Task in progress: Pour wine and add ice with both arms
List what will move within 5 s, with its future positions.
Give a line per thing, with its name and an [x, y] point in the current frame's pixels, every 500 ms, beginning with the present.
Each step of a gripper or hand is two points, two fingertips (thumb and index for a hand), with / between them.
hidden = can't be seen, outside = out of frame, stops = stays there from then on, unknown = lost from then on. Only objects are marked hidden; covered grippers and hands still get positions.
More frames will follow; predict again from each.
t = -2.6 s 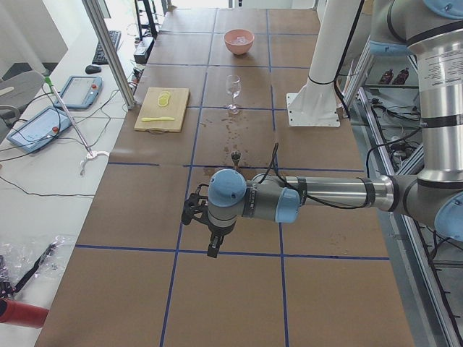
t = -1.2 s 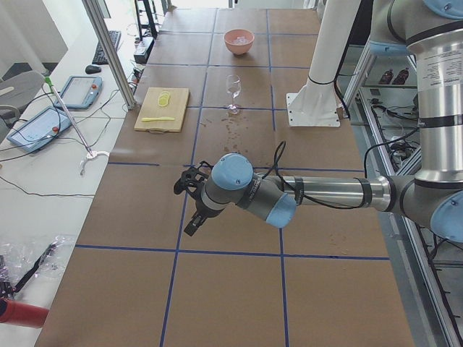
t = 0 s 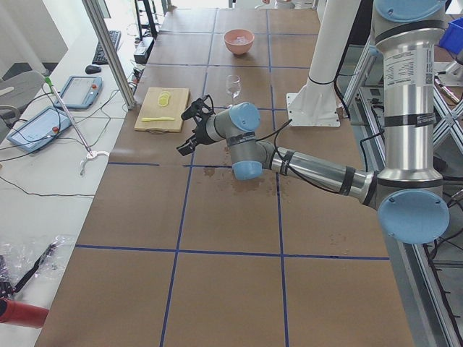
robot's left gripper: [178, 150]/[193, 135] [196, 142]/[207, 127] [213, 152]/[220, 137] [225, 159]/[230, 144] [230, 161]/[234, 146] [231, 166]/[236, 152] [231, 171]/[235, 158] [231, 168]/[233, 162] stops

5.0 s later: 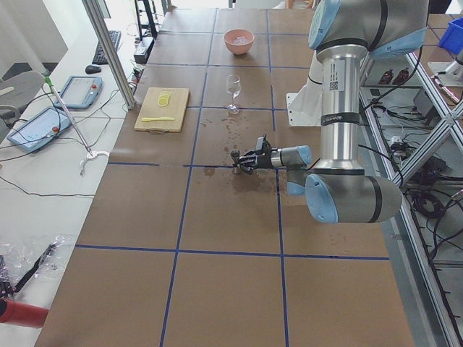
steel jigger: [235, 161] [235, 152] [235, 143] [233, 129] [230, 111] [227, 95] [226, 92] [225, 88] [225, 85] [225, 82] [225, 80]
robot's left gripper: [233, 165]/[234, 162] [233, 163]/[234, 160] [231, 152]/[232, 149] [230, 127]/[232, 125] [229, 108]/[231, 105] [223, 97]/[225, 96] [222, 94]/[224, 93] [222, 88]/[224, 88] [221, 86]/[223, 87] [221, 84]/[223, 85] [221, 82]/[223, 84]

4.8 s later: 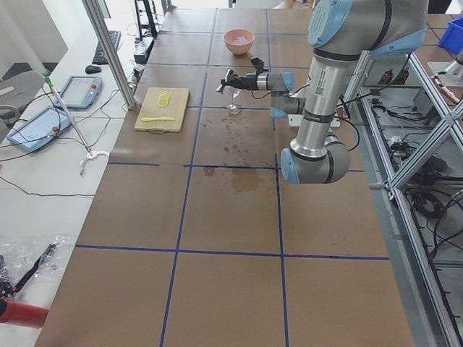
steel jigger: [225, 81] [225, 80] [225, 79] [224, 78] [225, 77] [225, 76] [225, 74] [225, 70] [224, 68] [224, 77] [227, 103]
robot's left gripper: [221, 83]/[223, 84] [221, 82]/[222, 84] [220, 81]/[222, 84] [221, 79]/[222, 82] [220, 76]/[221, 80] [220, 75]/[220, 79] [220, 76]/[220, 80] [220, 71]/[221, 75] [219, 65]/[220, 68] [220, 74]/[221, 77] [223, 102]/[224, 105]

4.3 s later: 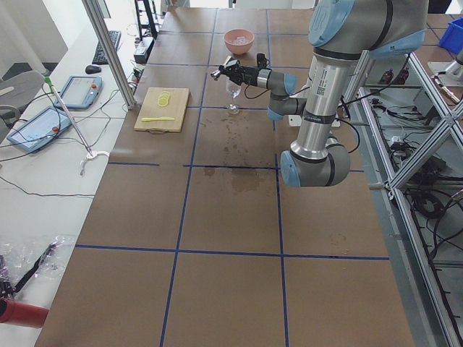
steel jigger: [224, 69] [226, 95] [229, 120] [232, 138] [235, 149] [236, 156] [238, 160] [239, 162] stops
human hand: outside outside outside [56, 15]/[53, 18] [59, 23]/[57, 26] [56, 24]/[53, 28] [56, 24]/[54, 27] [66, 18]/[63, 21] [72, 15]/[69, 18] outside outside
robot's left gripper: [219, 69]/[220, 72] [222, 93]/[223, 96] [225, 119]/[226, 121] [228, 140]/[230, 141] [231, 150]/[234, 149] [233, 158]/[236, 156] [234, 162]/[237, 160] [236, 163]/[239, 160] [236, 165]/[239, 162] stops

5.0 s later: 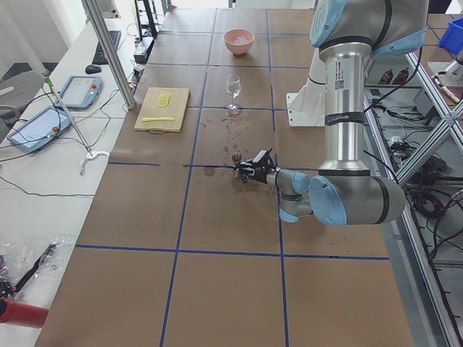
robot's left gripper: [234, 168]/[236, 165] [234, 166]/[236, 163] [235, 165]/[237, 162] [236, 165]/[238, 162] [236, 165]/[239, 162] [237, 165]/[239, 163] [237, 166]/[240, 163] [237, 166]/[240, 163] [236, 166]/[242, 160] [233, 167]/[245, 154] [230, 158]/[241, 145]

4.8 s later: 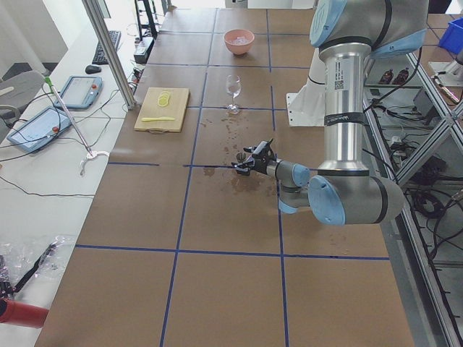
robot's left gripper: [232, 162]/[243, 149] [229, 154]/[240, 140] [214, 147]/[227, 135] [180, 147]/[194, 137] [143, 152]/[160, 141] [121, 186]/[142, 173] [136, 232]/[152, 212] [177, 245]/[185, 220] [186, 240]/[194, 215] stops
robot's right gripper: [234, 4]/outside [234, 4]/outside [234, 4]/outside [234, 4]/outside [234, 4]/outside [234, 4]/outside [233, 3]/outside [232, 10]/[232, 5] [234, 29]/[234, 23] [237, 40]/[237, 34] [239, 43]/[239, 38]

